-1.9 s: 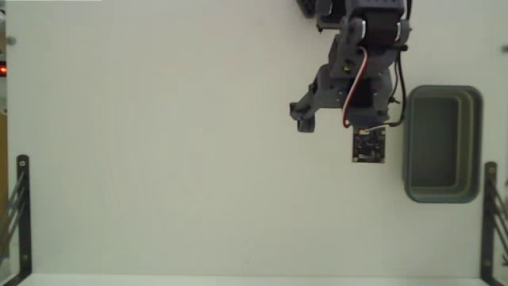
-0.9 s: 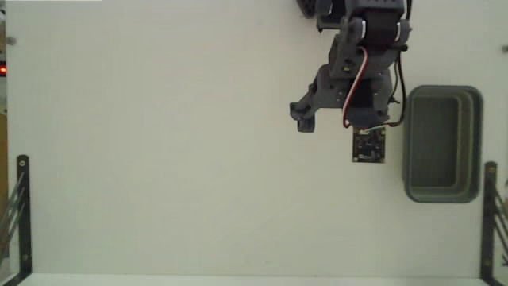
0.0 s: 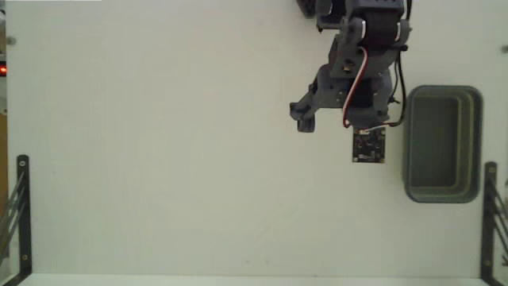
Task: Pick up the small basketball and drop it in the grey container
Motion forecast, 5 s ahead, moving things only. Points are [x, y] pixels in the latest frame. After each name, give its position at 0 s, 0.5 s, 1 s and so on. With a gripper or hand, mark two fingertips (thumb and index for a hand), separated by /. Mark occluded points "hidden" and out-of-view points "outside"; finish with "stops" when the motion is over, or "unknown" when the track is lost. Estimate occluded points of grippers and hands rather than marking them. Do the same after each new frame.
small orange basketball: hidden hidden hidden hidden hidden hidden hidden hidden [238, 150] [241, 162] [245, 166]
human hand: outside outside outside outside outside outside outside outside [257, 144]/[219, 168] [252, 117]/[206, 139] outside

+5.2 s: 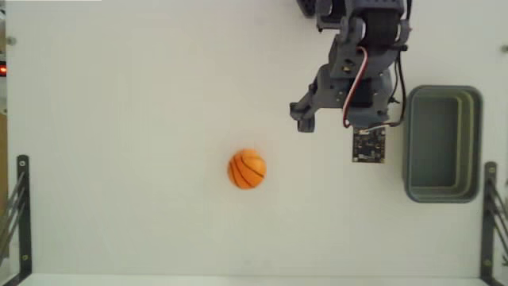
small orange basketball: [247, 169] [254, 182] stops

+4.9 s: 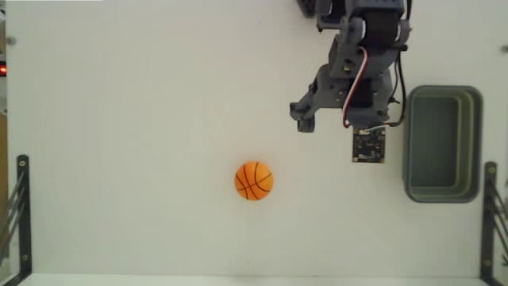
gripper: [346, 116]/[345, 52] [346, 116]/[345, 52] [342, 116]/[343, 52] [325, 114]/[335, 52] [310, 111]/[328, 51] [303, 109]/[325, 50] [303, 109]/[325, 50] [303, 109]/[325, 50] [301, 113]/[323, 54] [293, 132]/[316, 72] [286, 151]/[308, 91]

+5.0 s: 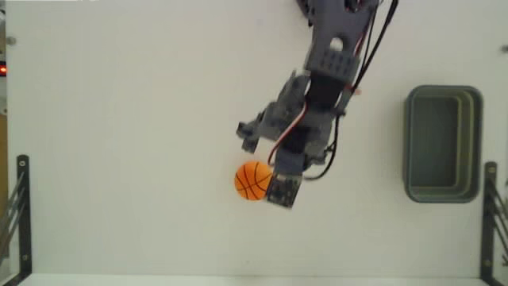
small orange basketball: [254, 181] [254, 181] [254, 181] [254, 181] [248, 180] [244, 180] stops
gripper: [286, 151]/[308, 91] [279, 159]/[303, 100] [275, 170]/[299, 110] [270, 175]/[295, 115] [263, 185]/[289, 126] [252, 189]/[280, 131] stops

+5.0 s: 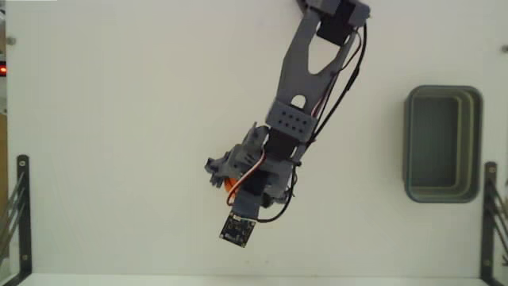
gripper: [251, 191]/[278, 135] [251, 189]/[278, 133] [251, 188]/[278, 133] [251, 188]/[278, 133] [251, 188]/[278, 134] [251, 188]/[277, 136] [251, 188]/[275, 139] [251, 188]/[274, 141] [251, 189]/[273, 144] [251, 189]/[272, 146] [251, 189]/[271, 148]

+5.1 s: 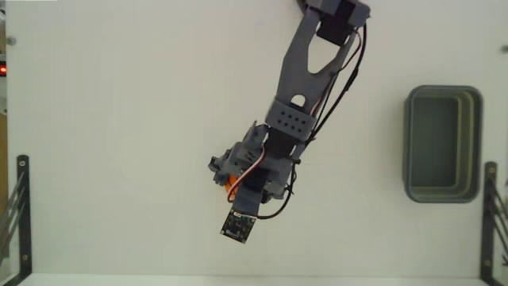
small orange basketball: [244, 183] [244, 183] [244, 183] [244, 182] [244, 184] [243, 187] [243, 189] [242, 191] [247, 195] [260, 199] [272, 204]
gripper: [251, 189]/[270, 149] [250, 189]/[269, 150] [250, 189]/[269, 150] [251, 188]/[270, 148] [251, 190]/[271, 150] [251, 193]/[271, 151] [250, 196]/[271, 154] [250, 198]/[271, 155] [251, 199]/[272, 155] [251, 199]/[272, 155] [262, 203]/[281, 158]

